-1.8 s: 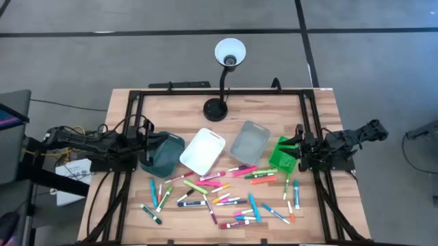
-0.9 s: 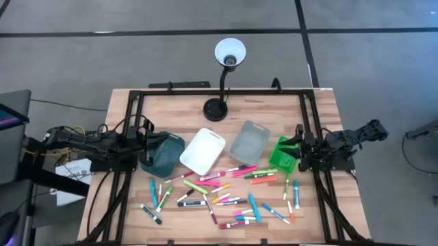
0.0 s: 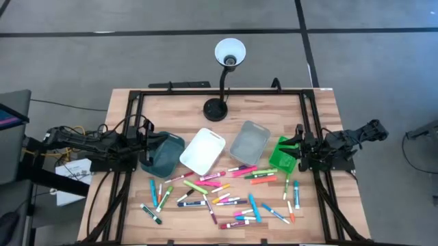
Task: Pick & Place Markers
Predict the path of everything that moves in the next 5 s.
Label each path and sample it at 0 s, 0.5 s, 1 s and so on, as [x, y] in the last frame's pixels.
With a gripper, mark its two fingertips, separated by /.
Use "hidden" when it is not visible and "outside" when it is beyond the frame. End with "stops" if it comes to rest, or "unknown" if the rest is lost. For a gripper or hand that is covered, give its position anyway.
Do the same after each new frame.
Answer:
robot's left gripper: [169, 136]/[169, 137] [168, 136]/[168, 136] [167, 135]/[167, 135] [167, 135]/[167, 135] [166, 134]/[166, 135] [170, 137]/[170, 137] [175, 141]/[175, 141] [175, 136]/[175, 138] [182, 138]/[182, 144] [191, 156]/[190, 161] [193, 161]/[191, 168]
robot's right gripper: [278, 149]/[278, 144] [278, 149]/[278, 144] [278, 149]/[278, 144] [278, 149]/[278, 144] [278, 149]/[278, 144] [278, 149]/[278, 144] [278, 149]/[278, 144] [278, 149]/[278, 144] [279, 149]/[278, 144] [279, 140]/[279, 136] [277, 143]/[277, 140]

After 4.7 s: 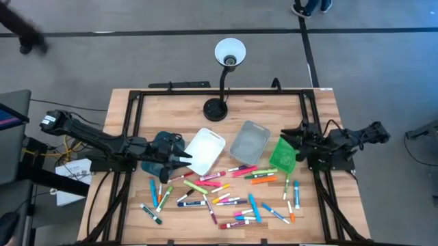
light green highlighter: [196, 187] [196, 187] [196, 187] [196, 187] [196, 187] [196, 187] [195, 186] [195, 186] [195, 182] [193, 169] [178, 153]
robot's left gripper: [193, 157]/[192, 164] [195, 164]/[194, 170] [199, 171]/[197, 177] [191, 186]/[189, 192] [192, 185]/[190, 190] [192, 182]/[191, 187] [191, 185]/[191, 186] [190, 184]/[189, 190] [190, 183]/[190, 186] [188, 166]/[188, 170] [175, 153]/[176, 156]
robot's right gripper: [280, 134]/[280, 131] [274, 153]/[273, 149] [243, 147]/[244, 139] [229, 150]/[229, 141] stops

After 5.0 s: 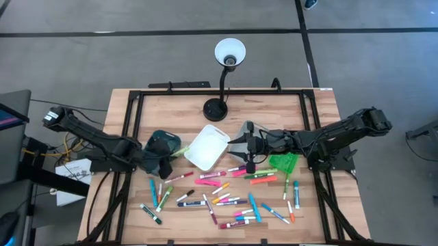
light green highlighter: [178, 153] [172, 152] [166, 151] [161, 150] [161, 151] [161, 152] hidden hidden hidden [171, 158] [171, 158]
robot's left gripper: [175, 153]/[176, 156] [161, 153]/[163, 156] [157, 155]/[159, 157] [158, 154]/[162, 158] [165, 151]/[169, 156] [175, 149]/[178, 155] [189, 156]/[190, 163] [194, 167]/[194, 174] [195, 174]/[195, 181] [197, 177]/[196, 185] [197, 179]/[196, 185]
robot's right gripper: [227, 152]/[227, 143] [222, 158]/[222, 151] [213, 169]/[212, 161] [216, 181]/[215, 174] [215, 187]/[215, 180] [215, 189]/[215, 182] [217, 187]/[217, 181] [217, 187]/[217, 180] [215, 186]/[215, 182] [212, 187]/[212, 184] [203, 185]/[203, 182]

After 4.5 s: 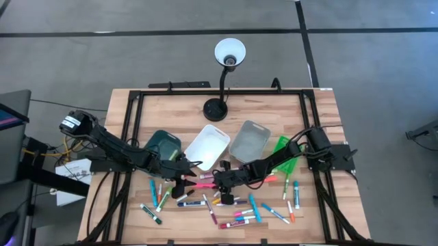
light green highlighter: [171, 158] [171, 158] [171, 158] [171, 158] [171, 158] [171, 158] [169, 159] [166, 162] [164, 163] [166, 167] [166, 167]
pink highlighter: [206, 185] [201, 182] [196, 179] [188, 167] [181, 154] [174, 147] [169, 149] [169, 153] stops
robot's left gripper: [197, 177]/[196, 185] [197, 179]/[196, 185] [197, 179]/[197, 183] [198, 178]/[197, 182] [190, 160]/[190, 163] [173, 146]/[175, 149] [169, 149]/[171, 151] [168, 151]/[172, 155] [171, 150]/[174, 154] [178, 149]/[179, 153] [182, 154]/[181, 159]
robot's right gripper: [212, 187]/[212, 184] [203, 185]/[203, 182] [200, 181]/[200, 178] [202, 180]/[202, 173] [214, 170]/[215, 160] [215, 167]/[216, 158] stops

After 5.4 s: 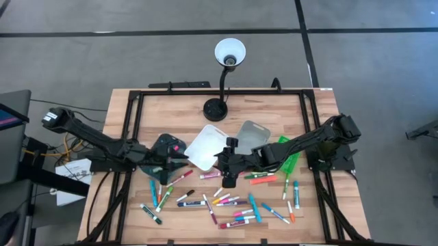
white bin: [207, 148] [207, 148] [207, 148] [207, 148] [207, 148] [207, 148] [207, 148] [207, 148] [207, 148] [207, 144] [208, 136]
gray bin: [250, 143] [250, 143] [250, 143] [250, 143] [251, 141] [254, 139] stops
robot's left gripper: [190, 159]/[189, 165] [195, 168]/[194, 174] stops
robot's right gripper: [213, 165]/[214, 156] [210, 162]/[212, 153] [216, 176]/[217, 170] [216, 179]/[216, 173] [216, 176]/[216, 168] [217, 178]/[217, 171] [220, 178]/[220, 170] [220, 178]/[219, 172] [221, 178]/[220, 173] [216, 177]/[215, 173] [215, 150]/[215, 147]

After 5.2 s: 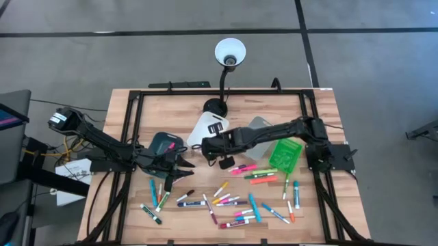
pink and white dry-erase marker: hidden [209, 135] [205, 148] [202, 150] stops
white bin: [208, 134] [207, 135] [202, 141] [200, 146] stops
robot's right gripper: [215, 145]/[214, 143] [216, 136]/[216, 134] [211, 154]/[209, 151] [206, 148]/[205, 146] [205, 149]/[203, 144] [207, 152]/[203, 144] [217, 149]/[215, 141] [238, 151]/[238, 145] [236, 163]/[236, 158] [231, 176]/[231, 171] [233, 176]/[233, 167]

